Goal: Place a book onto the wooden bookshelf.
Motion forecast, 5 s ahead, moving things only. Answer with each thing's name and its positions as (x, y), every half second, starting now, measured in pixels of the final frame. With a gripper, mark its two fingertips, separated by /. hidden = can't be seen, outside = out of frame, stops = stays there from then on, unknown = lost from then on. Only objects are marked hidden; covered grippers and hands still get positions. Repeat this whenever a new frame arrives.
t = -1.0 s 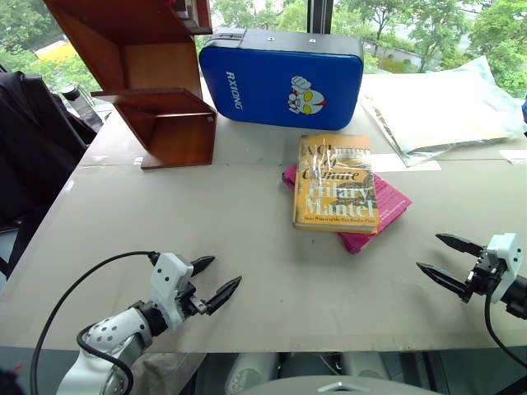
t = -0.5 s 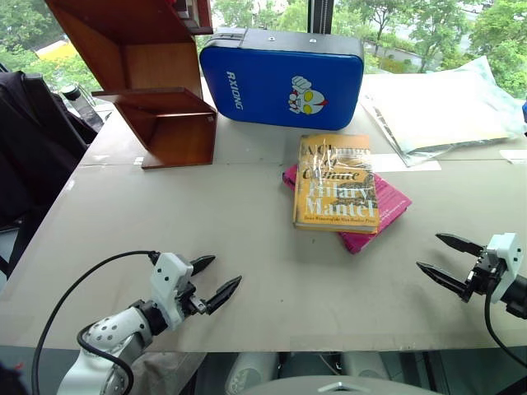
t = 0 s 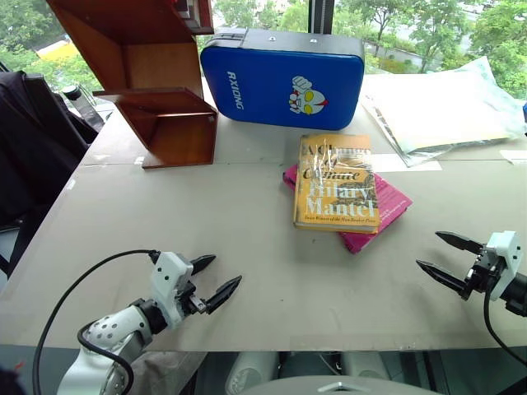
yellow Hilary Mantel book: (336, 182) (336, 182) (336, 182) (339, 179) (345, 144) (294, 85) (210, 60) (142, 42) (142, 67) (145, 77) (148, 77)
left gripper: (217, 255)/(242, 276) (249, 213)/(268, 232) (306, 207)/(315, 202) (312, 197)/(317, 192) (309, 169)/(314, 164) (251, 118)/(256, 117) (170, 72)/(174, 80) (105, 37)/(109, 52) (108, 59)/(110, 74) (118, 93)/(140, 127) (188, 183)/(210, 206)
right gripper: (435, 232)/(415, 260) (435, 225)/(417, 261) (448, 224)/(427, 264) (451, 224)/(430, 264) (449, 216)/(428, 257) (437, 179)/(421, 217) (422, 132)/(414, 165) (410, 95)/(405, 123) (408, 98)/(391, 123) (412, 118)/(388, 143) (420, 170)/(397, 195)

